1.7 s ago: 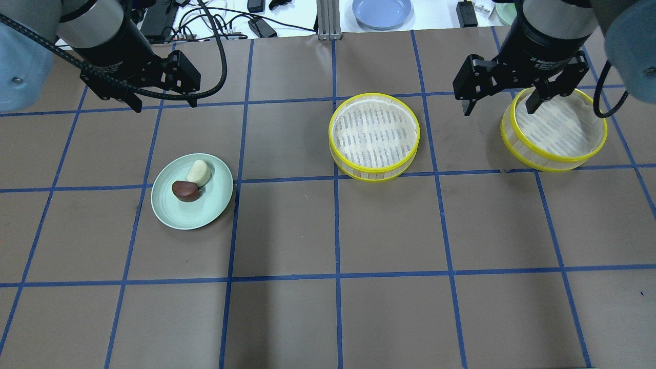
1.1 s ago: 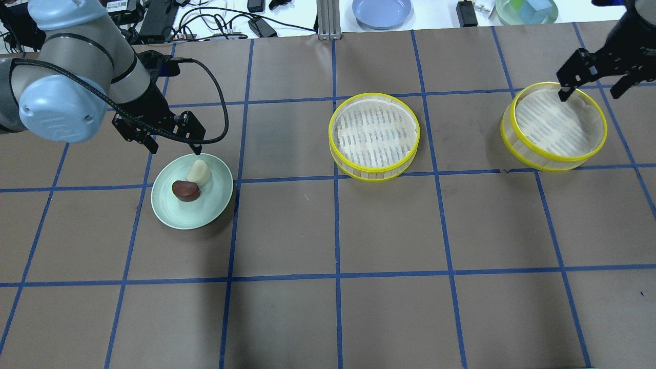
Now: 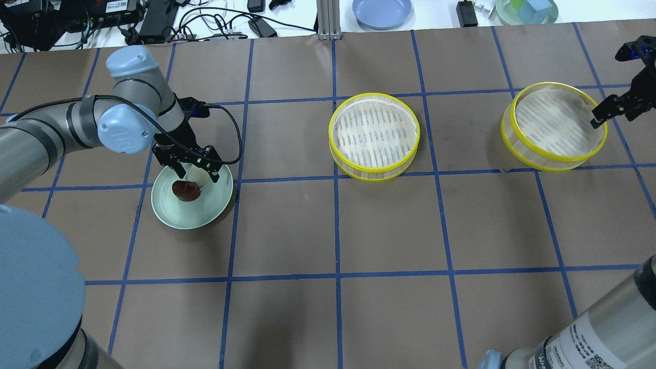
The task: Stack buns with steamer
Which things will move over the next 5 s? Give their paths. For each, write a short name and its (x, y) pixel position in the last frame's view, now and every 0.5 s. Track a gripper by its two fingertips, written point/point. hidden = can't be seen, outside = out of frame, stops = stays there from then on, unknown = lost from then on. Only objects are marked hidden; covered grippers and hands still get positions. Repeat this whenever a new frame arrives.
white bun: (199, 172) (197, 173) (197, 163) (246, 125) (304, 125) (348, 127) (348, 128) (347, 125) (346, 130) (345, 130) hidden
yellow-rimmed steamer basket: (554, 127) (554, 127) (555, 127) (565, 126) (551, 111) (534, 96) (511, 85) (494, 79) (450, 81) (393, 103) (379, 117)
robot's left gripper: (186, 179)/(216, 182) (192, 177)/(213, 181) (199, 154)/(205, 155) (245, 127)/(251, 126) (319, 122)/(324, 120) (354, 134)/(358, 133) (348, 135)/(372, 128) (342, 125)/(376, 115) (284, 116)/(320, 115) (201, 123)/(236, 128) (171, 162)/(200, 172)
robot's right gripper: (594, 126)/(625, 120) (591, 130)/(611, 126) (601, 124)/(605, 124) (606, 117)/(610, 116) (609, 103)/(613, 102) (580, 88)/(584, 88) (558, 79)/(563, 79) (544, 74)/(548, 74) (496, 81)/(500, 81) (441, 107)/(445, 108) (426, 121)/(430, 122)

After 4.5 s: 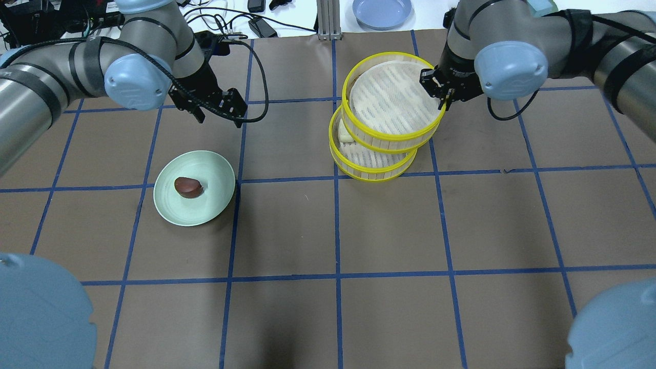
brown bun: (188, 187) (188, 187) (188, 187) (188, 187) (188, 187) (186, 180) (184, 171) (183, 163) (259, 118) (321, 91) (357, 108)
yellow-rimmed steamer basket: (394, 103) (380, 116) (377, 117) stops
robot's left gripper: (204, 121)/(239, 125) (172, 160)/(202, 170) (168, 175)/(196, 183) (169, 182)/(200, 187) (176, 184)/(207, 185) (183, 186)/(205, 187) (188, 177)/(197, 177) (198, 138)/(207, 136) (268, 96)/(274, 92) (330, 89)/(335, 84) (356, 103)/(361, 98)
robot's right gripper: (443, 106)/(447, 106) (426, 121)/(430, 121) (423, 121)/(427, 121) (422, 123)/(426, 123) (422, 124)/(426, 125) (421, 125)/(427, 126) (416, 115)/(444, 119) (433, 97)/(479, 101) (453, 99)/(510, 102) (456, 117)/(515, 112) (457, 121)/(515, 113)

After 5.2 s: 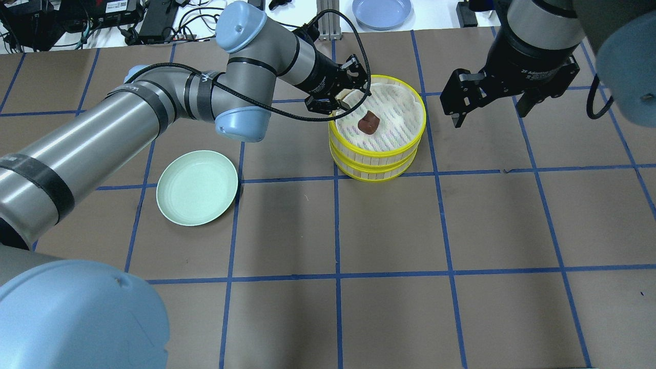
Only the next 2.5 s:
brown bun: (368, 123) (393, 133) (391, 132) stops
robot's left gripper: (351, 107)/(367, 92) (336, 99)/(368, 75) (259, 87)/(298, 78) (158, 88)/(204, 94) (129, 106)/(178, 107) (128, 112)/(177, 113)

